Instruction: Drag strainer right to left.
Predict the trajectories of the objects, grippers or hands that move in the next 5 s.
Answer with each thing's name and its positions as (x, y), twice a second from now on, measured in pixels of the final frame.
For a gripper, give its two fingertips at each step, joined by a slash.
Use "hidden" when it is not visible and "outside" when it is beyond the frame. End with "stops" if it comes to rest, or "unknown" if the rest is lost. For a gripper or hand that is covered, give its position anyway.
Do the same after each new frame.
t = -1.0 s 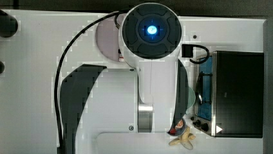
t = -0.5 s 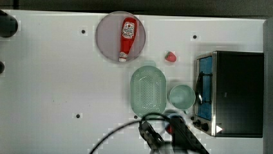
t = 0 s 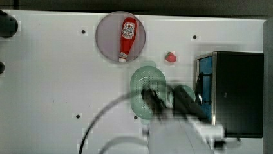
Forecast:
green oval strainer: (148, 92) (148, 92) (148, 92) (146, 92) (137, 91) (128, 90) (113, 91) (96, 92) (87, 89) (74, 89) (64, 90)
gripper: (172, 120)/(153, 95) (149, 109)/(140, 90) (147, 100)/(143, 82) (143, 101)/(140, 85) (131, 102)/(130, 85) (116, 101)/(114, 83) (101, 105)/(101, 87) (85, 99)/(85, 82) (73, 98)/(73, 81) (61, 97)/(63, 80) (50, 99)/(51, 82)

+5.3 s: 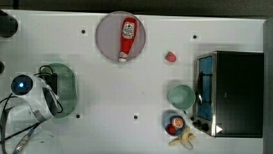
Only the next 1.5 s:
gripper: (49, 101)/(50, 84) (49, 101)/(48, 84) (63, 87)/(56, 68) (143, 71)/(131, 44)

